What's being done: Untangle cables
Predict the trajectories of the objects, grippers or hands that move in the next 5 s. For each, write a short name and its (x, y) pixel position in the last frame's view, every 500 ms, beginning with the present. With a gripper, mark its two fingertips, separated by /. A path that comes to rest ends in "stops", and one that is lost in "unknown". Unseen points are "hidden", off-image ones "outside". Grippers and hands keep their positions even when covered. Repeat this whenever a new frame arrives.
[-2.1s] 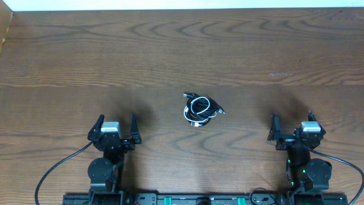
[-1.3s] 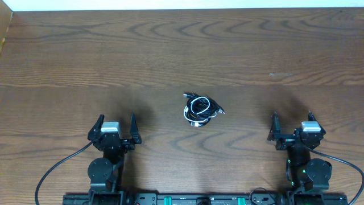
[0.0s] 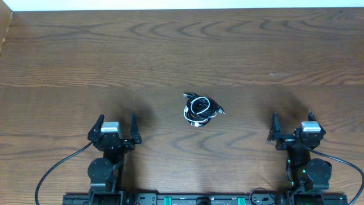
robot's left gripper: (105, 116)/(133, 115) (105, 116)/(133, 115) (105, 116)/(133, 115) (105, 116)/(133, 115) (105, 116)/(133, 115) (105, 116)/(133, 115) (105, 116)/(134, 115) (137, 111)/(156, 123) (136, 103)/(157, 115) (131, 96)/(157, 97) (138, 101)/(162, 101)

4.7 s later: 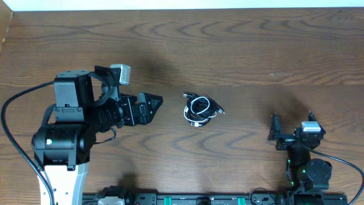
robot's left gripper: (138, 97)/(162, 100) (125, 106)/(152, 102) (120, 116)/(148, 109) (124, 127)/(151, 119) (127, 134)/(153, 125) (128, 132)/(154, 123) (134, 131)/(158, 121) (137, 136)/(160, 126) (138, 136)/(160, 125) stops
robot's right gripper: (275, 115)/(309, 115) (275, 115)/(309, 115) (275, 115)/(309, 115) (250, 127)/(271, 118) (253, 155)/(269, 122) (274, 120)/(304, 105) (255, 111)/(271, 115) (226, 109)/(243, 117) (209, 105)/(221, 113) (207, 109)/(216, 115) (205, 112)/(205, 112)

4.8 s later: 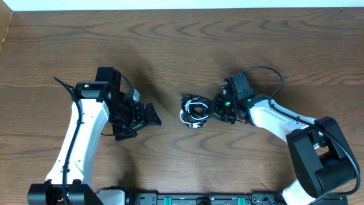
black cable: (197, 109) (197, 105) (197, 101) (187, 102) (181, 102) (179, 103) (179, 103) (180, 103) (182, 120) (188, 116) (195, 104)
white cable: (194, 114) (195, 109) (196, 104) (187, 105) (180, 105) (178, 106) (179, 106) (180, 106) (184, 124) (193, 123) (202, 117)
robot's left gripper: (138, 134)/(160, 123) (138, 134)/(160, 123) (148, 132)/(168, 121) (159, 123)/(175, 110) (161, 121)/(171, 111) (164, 117)/(171, 109) (169, 115)/(174, 109) (174, 114)/(175, 113) (169, 115)/(170, 114) (182, 93)/(182, 92) (198, 65)/(199, 65)
robot's right gripper: (206, 112)/(206, 112) (206, 101)/(206, 101) (207, 96)/(207, 96) (196, 98)/(196, 98) (190, 98)/(190, 98) (187, 99)/(187, 99) (187, 99)/(187, 99) (187, 98)/(187, 98) (201, 108)/(209, 112) (202, 109)/(218, 116) (200, 114)/(218, 119)

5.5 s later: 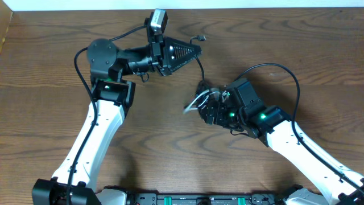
black cable: (205, 89) (185, 102) (193, 96) (193, 99) (199, 98) (206, 98) (199, 98) (192, 98) (195, 101) stops
white cable: (202, 100) (195, 114) (192, 109) (201, 113) (210, 113) (218, 113) (213, 112) (208, 112) (208, 114) (207, 117) (204, 114)
robot's left gripper: (199, 49)/(198, 49) (192, 36)/(191, 36) (192, 35)/(191, 34) (190, 31)/(190, 30) (190, 30)/(190, 29) (171, 39)/(171, 38) (167, 41)/(167, 40) (171, 43)/(171, 42) (186, 43)/(186, 43) (186, 57)/(186, 57) (182, 61)/(182, 61)
robot's right gripper: (202, 114)/(222, 120) (202, 111)/(225, 118) (194, 100)/(212, 104) (206, 101)/(227, 108) (219, 111)/(220, 111) (239, 119)/(240, 120) (216, 110)/(236, 117) (203, 94)/(221, 92) (200, 99)/(217, 98) (192, 107)/(214, 104) (193, 113)/(215, 113)

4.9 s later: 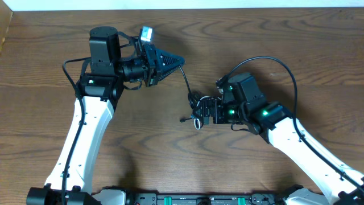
black cable: (196, 102) (196, 102) (197, 103) (197, 103) (198, 104) (196, 106) (194, 102) (193, 97) (195, 94) (197, 94) (198, 94)
white cable: (204, 114) (205, 115) (206, 117) (208, 118) (213, 117) (214, 117) (209, 111) (204, 104) (205, 101) (208, 102) (208, 103)
robot's left gripper: (183, 61)/(183, 61) (180, 61)/(180, 61) (180, 61)/(180, 60) (178, 61)/(179, 61) (153, 61)/(153, 60) (143, 84)/(149, 77) (134, 102)/(147, 91) (149, 108)/(163, 102) (166, 109)/(178, 103) (179, 104)/(188, 98) (182, 102)/(188, 97)
robot's right gripper: (193, 112)/(216, 112) (188, 114)/(210, 113) (193, 106)/(216, 107) (204, 109)/(205, 109) (209, 108)/(209, 108) (210, 108)/(210, 108) (210, 108)/(210, 108) (199, 92)/(199, 92) (202, 88)/(203, 88) stops

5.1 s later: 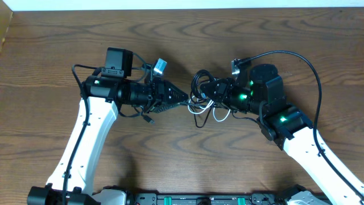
black cable: (198, 94) (201, 112) (201, 116) stops
white cable: (208, 104) (214, 113) (217, 118) (217, 118) (217, 117) (217, 118) (217, 118) (217, 118) (217, 119) (215, 120) (214, 121)
robot's left gripper: (184, 101)/(188, 98) (179, 100)/(179, 99) (165, 104)/(171, 100) (159, 107)/(175, 97) (140, 108)/(165, 96) (146, 113)/(171, 104) (148, 108)/(173, 102) stops
robot's right gripper: (201, 87)/(202, 88) (200, 92)/(216, 102) (222, 101)/(246, 113) (221, 108)/(245, 120) (219, 120)/(244, 133) (217, 119)/(241, 132) (217, 118)/(241, 130) (224, 112)/(248, 124) (215, 116)/(238, 123) (213, 120)/(225, 123) (214, 125)/(214, 125)

